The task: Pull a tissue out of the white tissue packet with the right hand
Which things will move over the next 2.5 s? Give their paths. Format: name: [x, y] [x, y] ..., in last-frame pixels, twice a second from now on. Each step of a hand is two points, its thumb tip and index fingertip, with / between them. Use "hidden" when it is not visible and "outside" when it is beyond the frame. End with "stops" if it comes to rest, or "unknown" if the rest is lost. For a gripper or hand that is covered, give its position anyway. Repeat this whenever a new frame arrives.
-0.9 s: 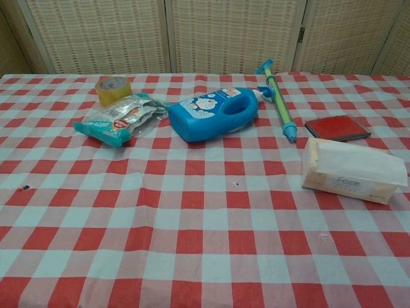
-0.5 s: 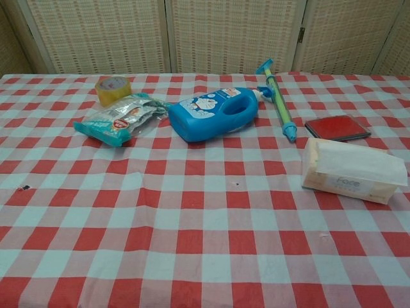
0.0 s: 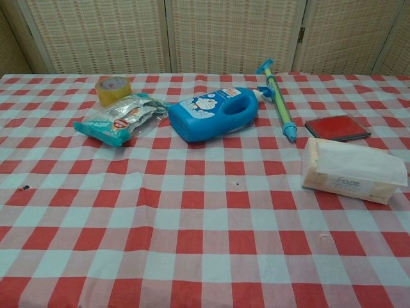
white tissue packet: [351, 170] [351, 170] [351, 170] [355, 172] [358, 174] [359, 173]
white tissue sheet: [361, 162] [361, 162] [360, 162] [363, 161] [382, 133] hidden
right robot hand: outside [386, 171]/[363, 132] [376, 170]/[364, 141] [378, 165]/[383, 152] outside outside

